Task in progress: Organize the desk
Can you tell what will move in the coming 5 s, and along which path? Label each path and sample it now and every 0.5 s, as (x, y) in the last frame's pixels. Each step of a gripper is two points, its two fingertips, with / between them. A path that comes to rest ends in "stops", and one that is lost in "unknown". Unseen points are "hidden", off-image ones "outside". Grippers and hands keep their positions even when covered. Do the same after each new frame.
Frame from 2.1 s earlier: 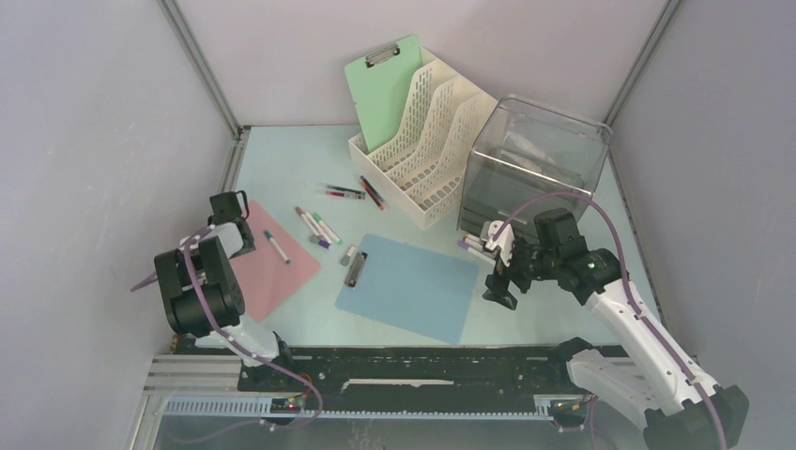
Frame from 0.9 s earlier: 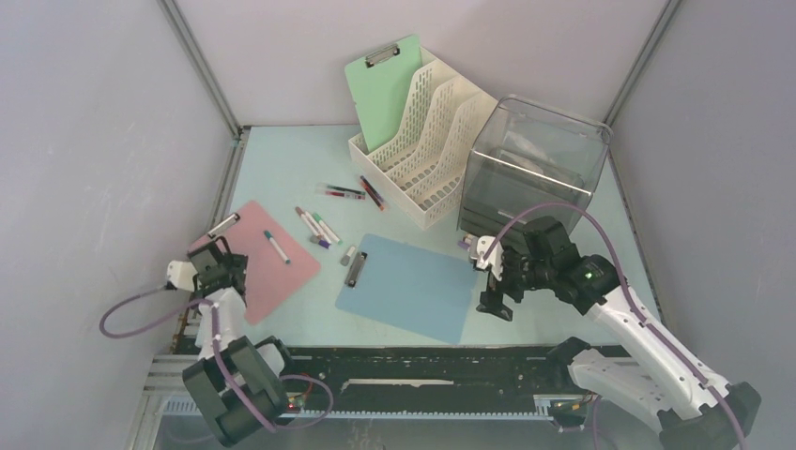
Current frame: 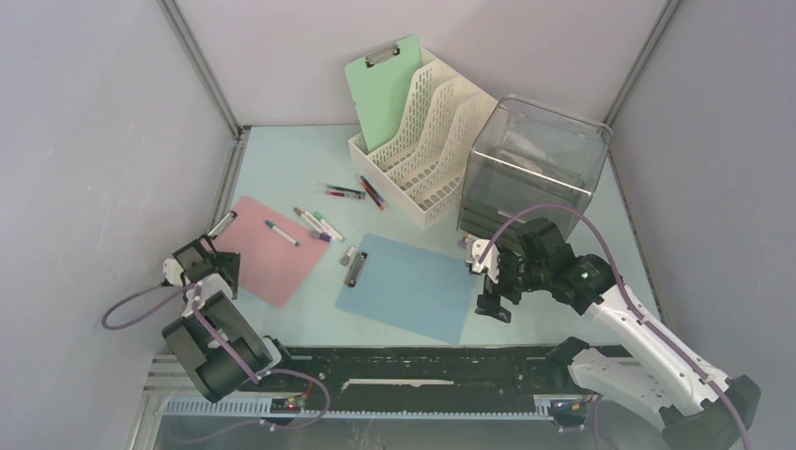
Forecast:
pink clipboard: (265, 251) (275, 237) (282, 227) stops
teal-capped white marker: (282, 234) (289, 218) (294, 208) stops
brown-capped white marker: (307, 221) (312, 206) (315, 196) stops
green-capped white marker: (328, 226) (339, 210) (346, 199) stops
small purple cap: (321, 236) (327, 221) (331, 209) (331, 207) stops
robot's left gripper: (236, 285)/(238, 262) (251, 272)/(256, 250) (266, 265)/(277, 244) (232, 223)/(259, 200) (245, 206)/(273, 195) (236, 197)/(266, 190) (231, 210)/(252, 204) (233, 211)/(249, 206) (234, 211)/(248, 207) (232, 214)/(249, 210) (240, 213)/(240, 213)

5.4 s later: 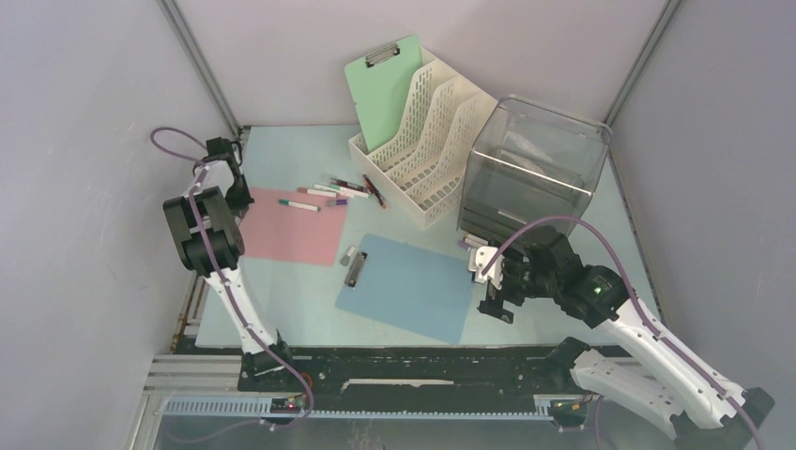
robot's left gripper: (243, 215)/(243, 215) (237, 208)/(237, 208) (233, 226)/(247, 222) (234, 223)/(244, 219) (242, 221)/(244, 221) (245, 223)/(246, 223) (235, 221)/(245, 219) (245, 218)/(245, 218) (250, 221)/(250, 221) (226, 180)/(227, 180) (204, 192)/(219, 181)
robot's right gripper: (478, 307)/(483, 268) (479, 307)/(483, 268) (479, 307)/(484, 268) (479, 307)/(484, 268) (479, 307)/(484, 268) (479, 307)/(485, 267) (480, 307)/(485, 267) (480, 306)/(485, 267) (480, 306)/(485, 267) (453, 317)/(452, 278) (354, 254)/(358, 222)

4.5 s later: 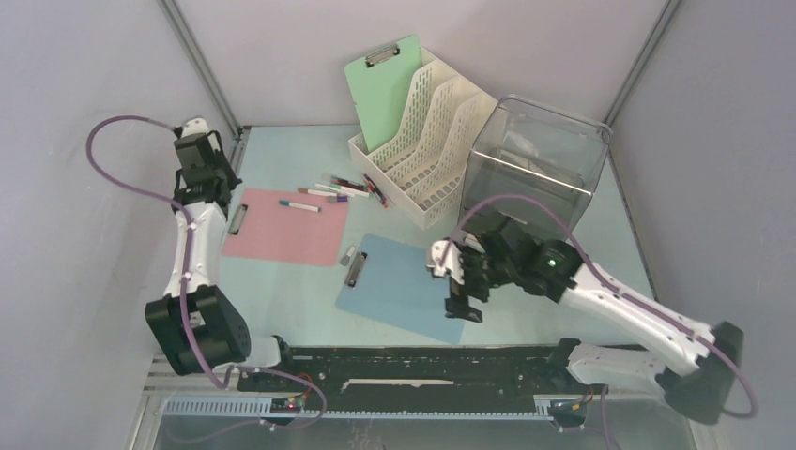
robot's left gripper: (223, 178)/(225, 178) (205, 192)/(220, 182) (220, 216)/(241, 194) (231, 216)/(249, 195) (228, 214)/(247, 199) (237, 220)/(253, 208) (242, 216)/(252, 210) (243, 215)/(256, 208) (237, 208)/(259, 199) (241, 205)/(251, 200) (241, 208)/(248, 203)
robot's right gripper: (447, 314)/(446, 275) (350, 253)/(355, 222) (363, 239)/(367, 218) (377, 241)/(383, 221) (384, 244)/(388, 222) (386, 243)/(389, 220) (391, 243)/(393, 219) (391, 249)/(392, 226) (384, 248)/(390, 228) (354, 242)/(360, 233) (336, 251)/(351, 247)

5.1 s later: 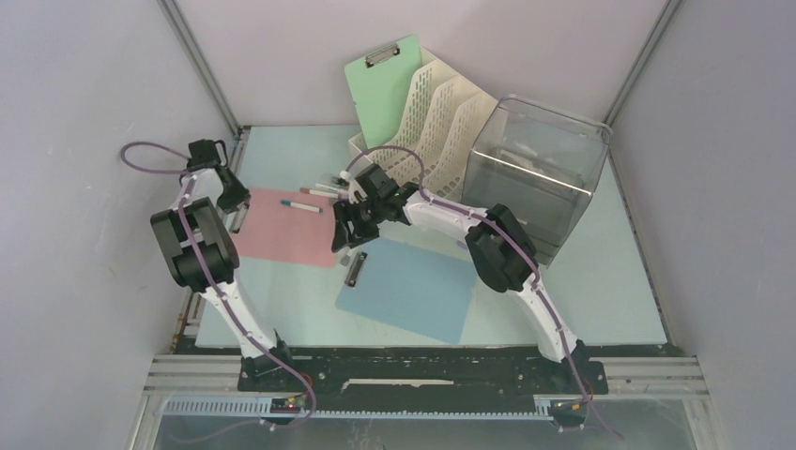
pink clipboard: (286, 226) (286, 226) (285, 226) (283, 225) (281, 221) (283, 223) (293, 228) (316, 234) (343, 232) (356, 223) (356, 208)
teal-capped white marker: (302, 206) (302, 206) (301, 206) (298, 204) (294, 199) (289, 201) (293, 206) (306, 216) (319, 220) (321, 210) (317, 192)
small purple cap: (338, 200) (338, 200) (338, 200) (334, 195) (318, 180) (314, 160) (327, 142) (340, 133) hidden hidden hidden
clear plastic drawer unit: (531, 177) (531, 177) (531, 177) (531, 177) (531, 177) (531, 177) (531, 177) (534, 178) (542, 182) (552, 188) (553, 189)
robot's left gripper: (239, 210)/(247, 204) (243, 217)/(251, 212) (243, 218)/(251, 212) (242, 217)/(250, 212) (242, 218)/(250, 213) (243, 218)/(251, 213) (247, 217)/(258, 210) (254, 215)/(269, 204) (273, 214)/(290, 200) (278, 221)/(295, 204) (281, 224)/(296, 205)
robot's right gripper: (334, 248)/(350, 245) (330, 237)/(348, 239) (323, 235)/(341, 241) (320, 226)/(336, 235) (313, 217)/(326, 225) (327, 229)/(327, 229) (336, 238)/(336, 238) (362, 230)/(362, 230) (385, 239)/(385, 239) (399, 228)/(399, 228) (399, 220)/(399, 220)

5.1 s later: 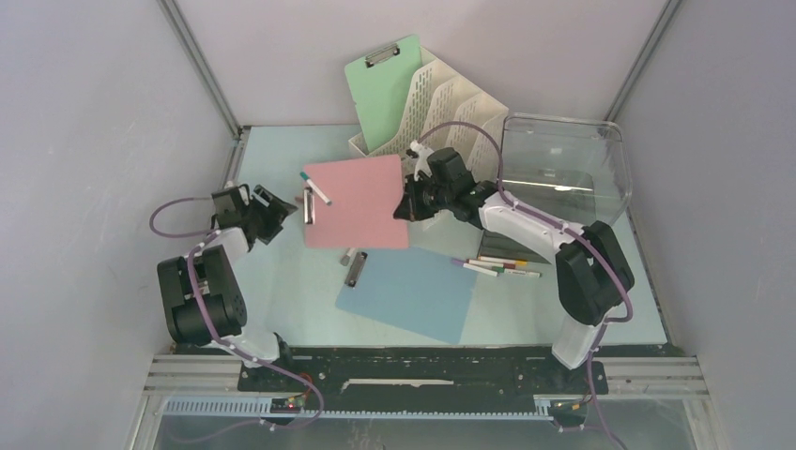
pink clipboard: (356, 204) (354, 192) (352, 180) (354, 168) (374, 155) (394, 142) (398, 137) (378, 129) (337, 102) (339, 137) (353, 120)
teal-capped white marker: (316, 188) (325, 208) (334, 227) (341, 244) stops
robot's left gripper: (282, 227)/(295, 208) (294, 232)/(302, 219) (299, 231)/(308, 218) (267, 199)/(289, 182) (279, 189)/(295, 179) (362, 197)/(368, 200) (368, 184)/(368, 183) (341, 174)/(341, 174) (307, 139)/(307, 139) (325, 115)/(325, 115) (341, 86)/(341, 86)
robot's right gripper: (398, 213)/(398, 213) (391, 196)/(391, 196) (389, 195)/(389, 195) (394, 180)/(394, 180) (444, 151)/(444, 151) (464, 150)/(464, 150) (465, 153)/(465, 153) (467, 165)/(469, 157) (490, 183)/(495, 155) stops

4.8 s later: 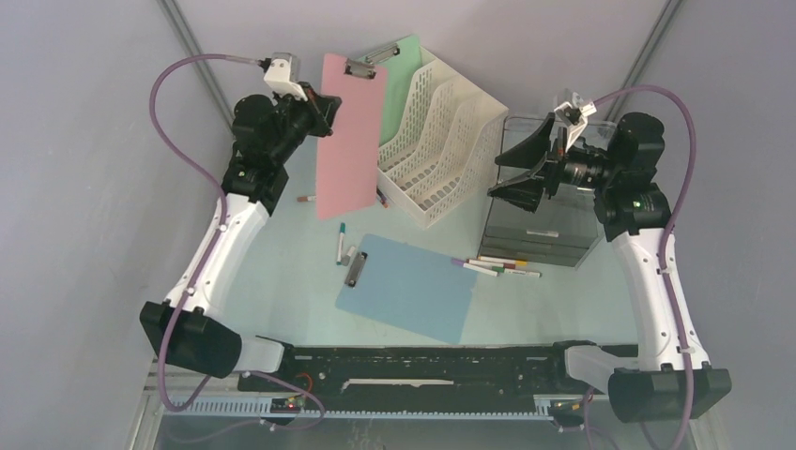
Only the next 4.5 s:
pink clipboard: (350, 134) (364, 99) (383, 78) (400, 76) (407, 86) (407, 95) (406, 105) (405, 112) stops
robot's left gripper: (339, 99)/(339, 99) (354, 68)/(354, 68) (371, 49)/(371, 49) (386, 51)/(386, 51) (393, 63)/(393, 63) (392, 81)/(392, 81) (373, 93)/(390, 98) (327, 104)/(355, 103) (310, 153)/(338, 145) (282, 195)/(309, 180)
robot's right gripper: (490, 188)/(496, 159) (489, 188)/(495, 160) (487, 185)/(493, 160) (486, 185)/(492, 162) (486, 184)/(493, 161) (486, 184)/(492, 162) (486, 184)/(493, 161) (485, 184)/(492, 161) (484, 189)/(493, 162) (442, 210)/(449, 170)

